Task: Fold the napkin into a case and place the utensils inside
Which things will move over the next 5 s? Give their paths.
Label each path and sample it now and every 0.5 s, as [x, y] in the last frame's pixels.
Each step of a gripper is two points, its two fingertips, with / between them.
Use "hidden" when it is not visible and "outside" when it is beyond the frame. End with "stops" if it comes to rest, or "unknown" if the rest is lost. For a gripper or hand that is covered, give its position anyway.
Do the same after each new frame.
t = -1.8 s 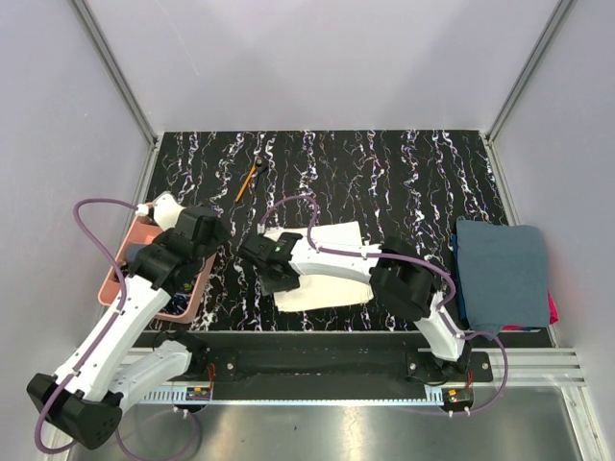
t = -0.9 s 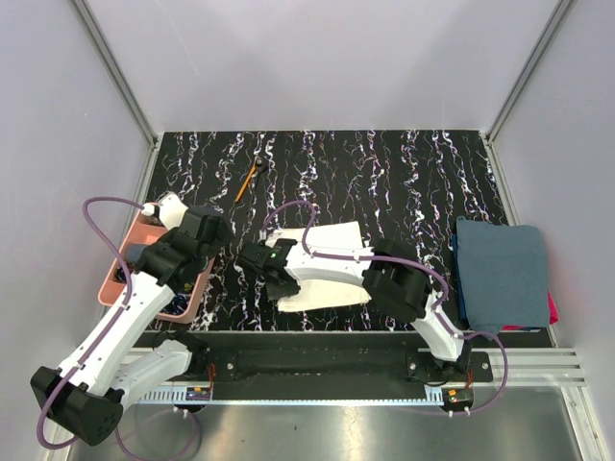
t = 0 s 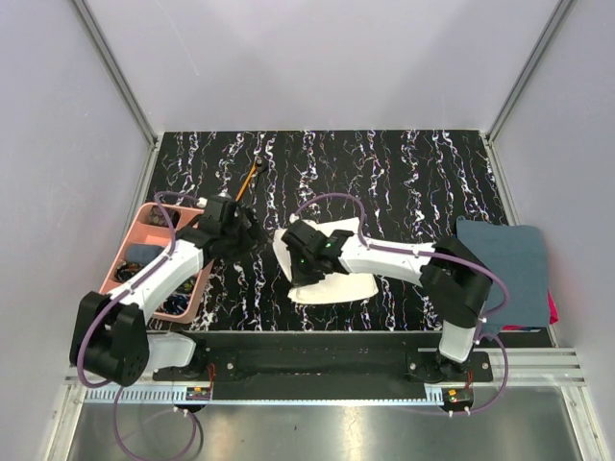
white cloth napkin: [326, 262] [327, 263] [328, 264] [330, 266] [330, 268] [333, 271] [336, 274] [340, 276] [344, 277] [348, 277] [354, 275]
robot's left gripper: [247, 255]/[271, 240] [264, 251]/[285, 235] [270, 253]/[288, 237] [279, 247]/[284, 242] [282, 250]/[282, 250] [291, 242]/[291, 242] [292, 240]/[292, 240] [298, 239]/[298, 239] [309, 239]/[309, 239] [320, 241]/[320, 241] [324, 237]/[324, 237]
robot's right gripper: [295, 285]/[295, 285] [298, 288]/[298, 288] [299, 283]/[299, 283] [303, 286]/[303, 286] [297, 303]/[297, 303] [301, 304]/[301, 304] [311, 297]/[311, 297] [323, 299]/[323, 299] [331, 300]/[331, 300] [339, 303]/[339, 303] [343, 305]/[355, 310]

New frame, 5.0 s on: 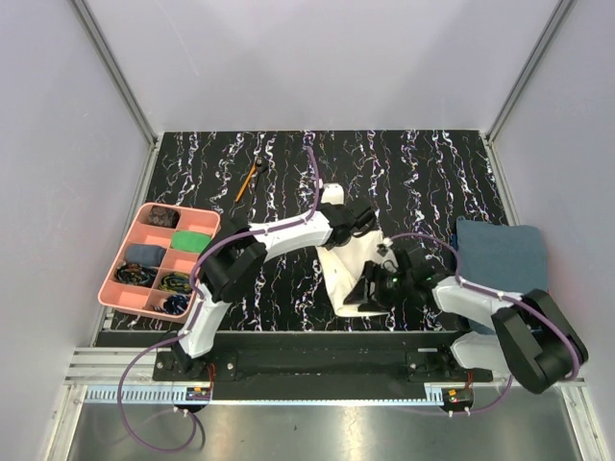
robot's left gripper: [323, 237]/[323, 237] [324, 235]/[324, 235] [334, 236]/[334, 236] [343, 237]/[343, 237] [349, 243]/[349, 243] [348, 244]/[350, 244] [345, 242]/[361, 243] [341, 226]/[358, 225] [329, 226]/[331, 225] [336, 234]/[338, 234] [341, 236]/[342, 236]
robot's right gripper: [345, 301]/[358, 307] [358, 251]/[365, 256] [354, 242]/[354, 242] [351, 243]/[351, 243] [352, 242]/[352, 242] [361, 234]/[364, 236] [368, 269]/[372, 271] [365, 254]/[370, 256] [353, 235]/[362, 240] [350, 237]/[359, 240] [357, 234]/[361, 235]

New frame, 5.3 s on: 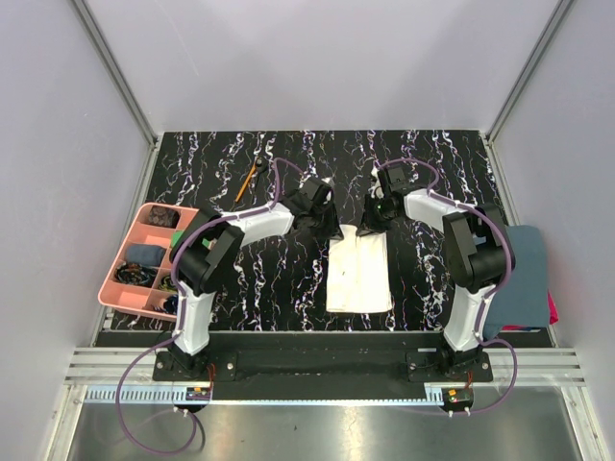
robot's left gripper: [340, 238]/[343, 237] [349, 263]/[365, 269] [348, 290]/[362, 299] [342, 298]/[354, 306] [345, 301]/[352, 305] [348, 301]/[348, 301] [353, 294]/[353, 294] [345, 294]/[355, 299] [338, 304]/[346, 310] [345, 302]/[345, 302] [345, 302]/[348, 305]
robot's right gripper: [359, 234]/[359, 234] [353, 233]/[360, 235] [352, 244]/[364, 248] [354, 262]/[360, 265] [352, 265]/[358, 267] [355, 258]/[362, 261] [364, 278]/[364, 278] [364, 282]/[364, 282] stops

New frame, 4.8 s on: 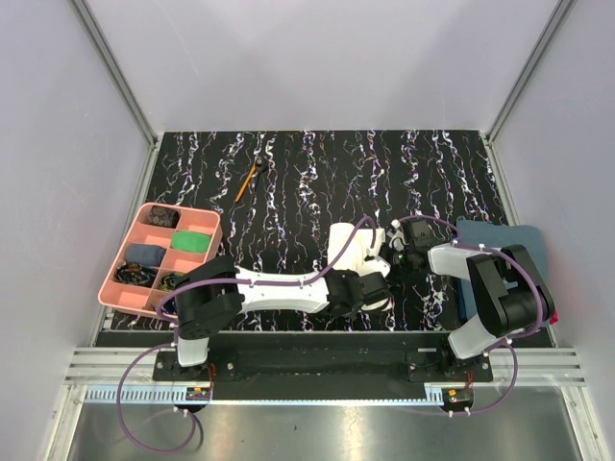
robot's left gripper: [346, 302]/[346, 302] [342, 301]/[348, 306] [343, 304]/[343, 304] [350, 302]/[350, 302] [349, 306]/[349, 306] [347, 295]/[355, 300] [332, 240]/[333, 240] [339, 253]/[339, 253] [343, 245]/[343, 245] [354, 225]/[355, 225] [353, 232]/[353, 232]
robot's right gripper: [362, 284]/[362, 284] [362, 284]/[362, 284] [362, 284]/[362, 284] [361, 284]/[361, 284] [361, 284]/[361, 284] [362, 277]/[363, 278] [344, 286]/[346, 286] [345, 302]/[345, 302] [349, 296]/[349, 296] [347, 284]/[347, 284] [350, 298]/[350, 298]

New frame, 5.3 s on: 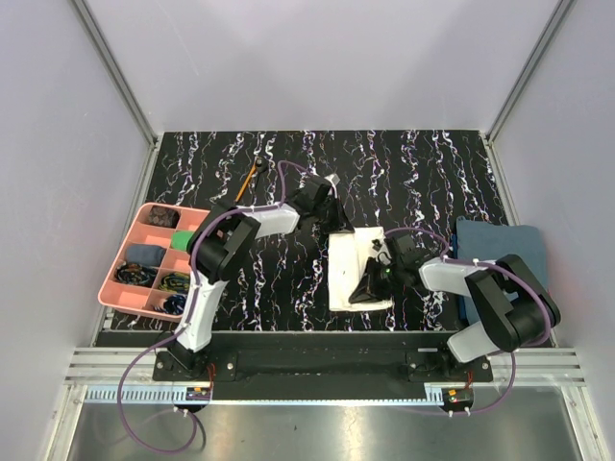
white cloth napkin: [358, 269] [358, 264] [357, 264] [357, 264] [354, 263] [350, 261] [347, 262] [348, 264] [350, 266] [352, 267] [345, 267]
robot's left gripper: [352, 229]/[352, 229] [343, 214]/[360, 212] [383, 274]/[403, 283] [386, 284]/[404, 291] [380, 290]/[395, 296] [377, 292]/[377, 292] [365, 286]/[365, 286] [365, 285]/[365, 285] [366, 288]/[366, 288] [371, 289]/[371, 289] [347, 291]/[347, 291]
robot's right gripper: [351, 300]/[351, 300] [376, 241]/[396, 252] [437, 241]/[462, 262] [442, 245]/[467, 267] [435, 244]/[459, 265] [406, 242]/[429, 259] [378, 238]/[396, 252] [374, 243]/[386, 255] [378, 242]/[379, 243] [386, 238]/[386, 238] [371, 230]/[371, 230]

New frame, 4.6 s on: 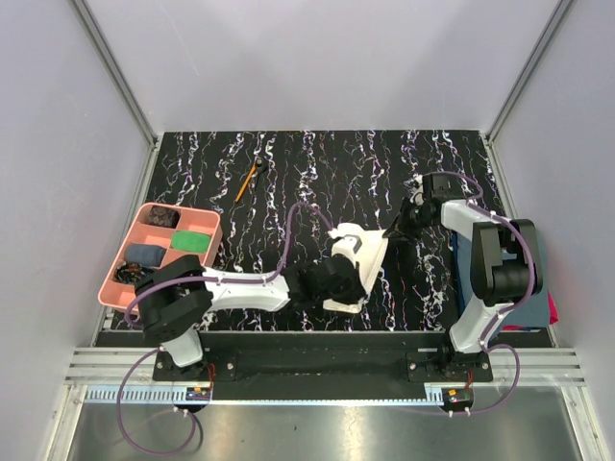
white cloth napkin: [353, 267] [342, 268] [325, 271] [332, 271] [337, 271] [332, 273] [332, 271] [331, 270] [325, 271] stops
robot's left gripper: [364, 292]/[364, 292] [344, 290]/[344, 290] [327, 300]/[331, 301] [315, 240]/[318, 240] [322, 239]/[323, 239] [325, 238]/[325, 238] [312, 232]/[313, 232] [306, 242]/[306, 242] [308, 241]/[308, 241] [298, 243]/[313, 241] [305, 243]/[307, 243]
robot's right gripper: [385, 236]/[385, 236] [369, 228]/[369, 228] [345, 232]/[345, 232] [344, 226]/[344, 226] [342, 228]/[342, 228] [326, 229]/[326, 229] [326, 226]/[326, 226] [323, 229]/[323, 229] [312, 231]/[312, 231] [310, 233]/[310, 233] [306, 233]/[313, 241]

